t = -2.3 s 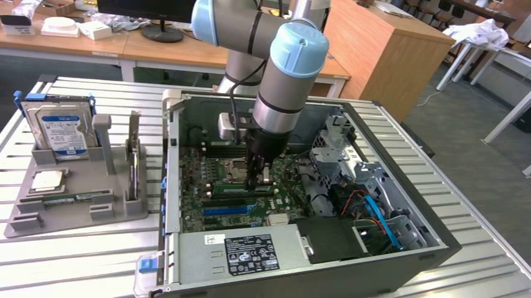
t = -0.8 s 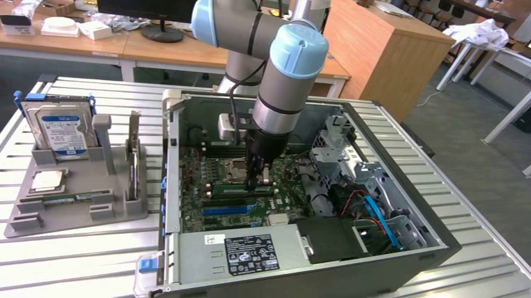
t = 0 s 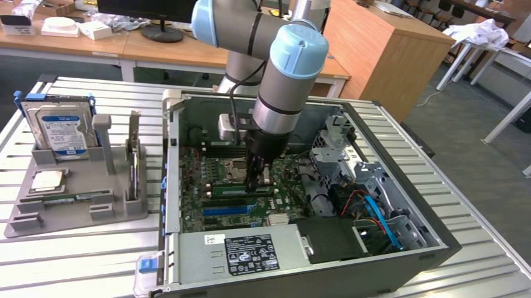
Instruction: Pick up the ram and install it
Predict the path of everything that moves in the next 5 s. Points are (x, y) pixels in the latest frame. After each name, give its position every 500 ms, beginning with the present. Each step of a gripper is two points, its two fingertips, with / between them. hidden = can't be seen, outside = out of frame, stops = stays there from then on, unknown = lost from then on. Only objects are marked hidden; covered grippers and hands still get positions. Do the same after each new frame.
gripper: (249, 187)/(249, 190) (249, 185)/(250, 191) (249, 183)/(250, 189) (250, 184)/(250, 187) (252, 185)/(252, 185) (259, 185)/(259, 185) (262, 183)/(262, 183) (268, 182)/(268, 182) (274, 182)/(274, 182) (279, 181)/(279, 181) (283, 181)/(283, 181)

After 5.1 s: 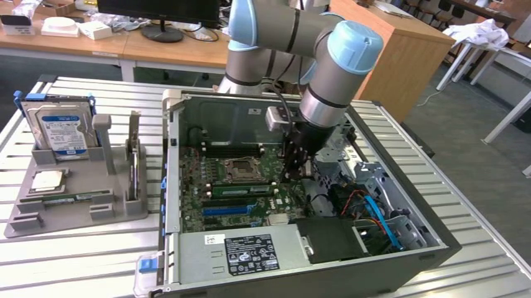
gripper: (284, 181)/(284, 181) (287, 179)/(287, 179) (289, 177)/(289, 177) (291, 175)/(291, 175) (292, 174)/(292, 174) (292, 174)/(292, 174) (285, 175)/(285, 175) (277, 178)/(277, 178) (275, 181)/(275, 181) (274, 184)/(274, 184) (273, 186)/(273, 186)

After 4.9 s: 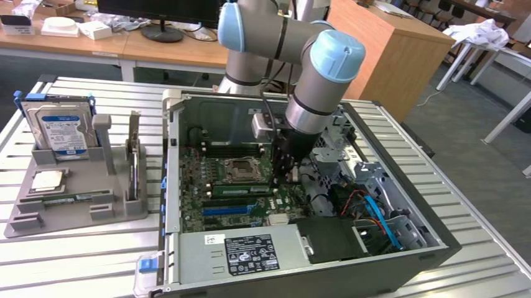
gripper: (273, 186)/(273, 186) (273, 185)/(273, 186) (274, 181)/(275, 181) (268, 181)/(268, 181) (258, 182)/(258, 182) (247, 182)/(247, 182) (237, 183)/(237, 183) (226, 184)/(226, 184) (223, 187)/(223, 188) (223, 186)/(223, 186) (225, 181)/(225, 181)

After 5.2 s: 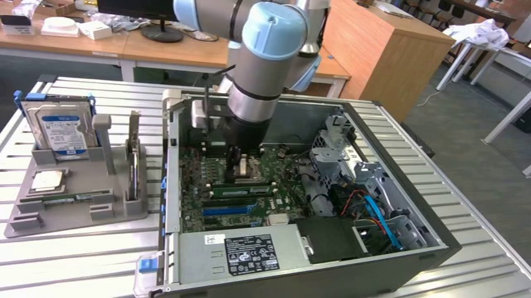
gripper: (228, 181)/(228, 181) (242, 180)/(242, 180) (266, 179)/(266, 179) (271, 179)/(271, 179) (275, 177)/(275, 177) (279, 175)/(279, 175) (285, 174)/(285, 174) (289, 173)/(289, 173) (292, 172)/(293, 172) (296, 170)/(296, 170) (299, 168)/(299, 168)

